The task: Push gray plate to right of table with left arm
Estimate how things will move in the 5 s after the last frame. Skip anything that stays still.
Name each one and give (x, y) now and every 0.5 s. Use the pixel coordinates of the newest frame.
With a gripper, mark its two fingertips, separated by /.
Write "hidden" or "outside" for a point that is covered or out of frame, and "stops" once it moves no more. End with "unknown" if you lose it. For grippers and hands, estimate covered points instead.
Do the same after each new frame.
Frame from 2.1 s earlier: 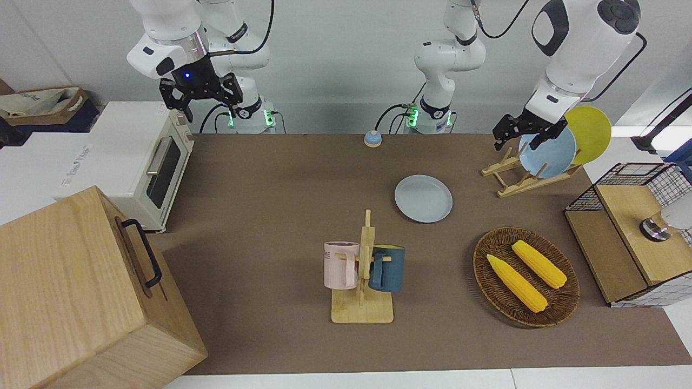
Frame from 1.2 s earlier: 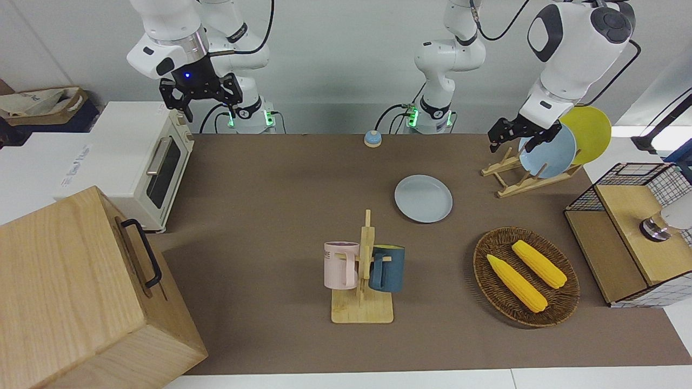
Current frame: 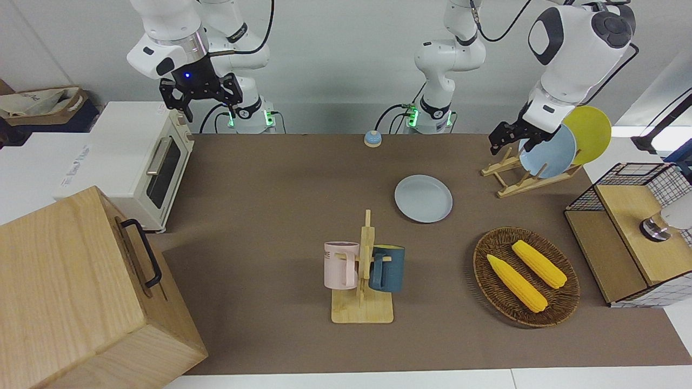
robot's left gripper: (494, 152)/(525, 149) (487, 157)/(516, 152) (479, 166)/(507, 161) (473, 172)/(499, 168) (463, 180)/(488, 176) (450, 185)/(475, 181) (444, 189)/(468, 185) (438, 191)/(461, 188) (438, 192)/(453, 190) (441, 192)/(442, 192) (441, 192)/(442, 192)

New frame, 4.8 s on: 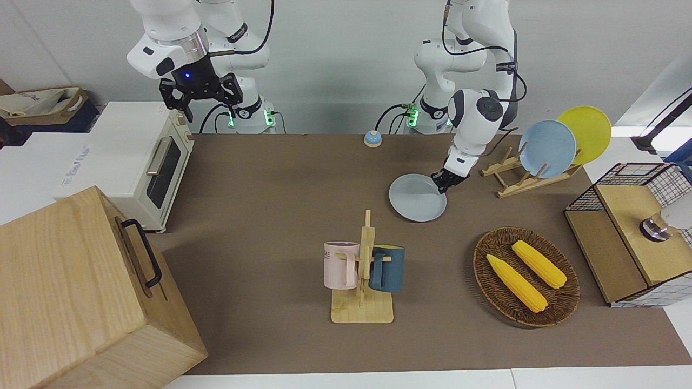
gray plate: (417, 198) (410, 198) (390, 197) (360, 201) (334, 203) (313, 203) (292, 201) (277, 196) (263, 194) (259, 194) (255, 194)
robot's left gripper: (441, 192)/(442, 192) (433, 191)/(434, 191) (413, 189)/(414, 189) (380, 192)/(381, 192) (357, 194)/(358, 194) (337, 193)/(338, 193) (316, 191)/(317, 191) (304, 186)/(305, 186) (286, 186)/(287, 186) (281, 187)/(282, 187) (274, 191)/(293, 187)

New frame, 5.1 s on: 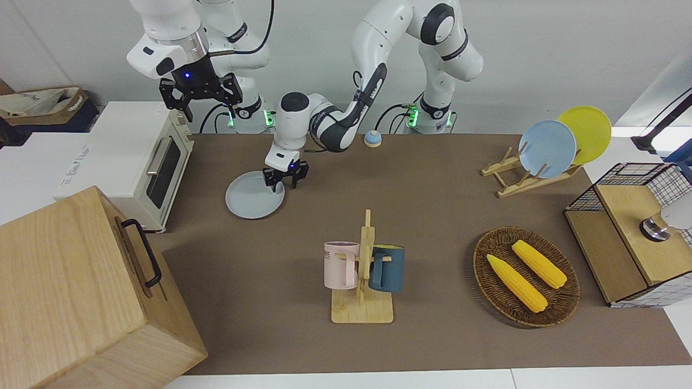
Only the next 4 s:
robot's left gripper: (274, 191)/(294, 187) (291, 185)/(318, 177) (325, 178)/(353, 168) (369, 172)/(398, 161) (416, 154)/(449, 145) (473, 139)/(507, 135) (524, 123)/(556, 124) (533, 113)/(567, 115) (513, 119)/(547, 120)

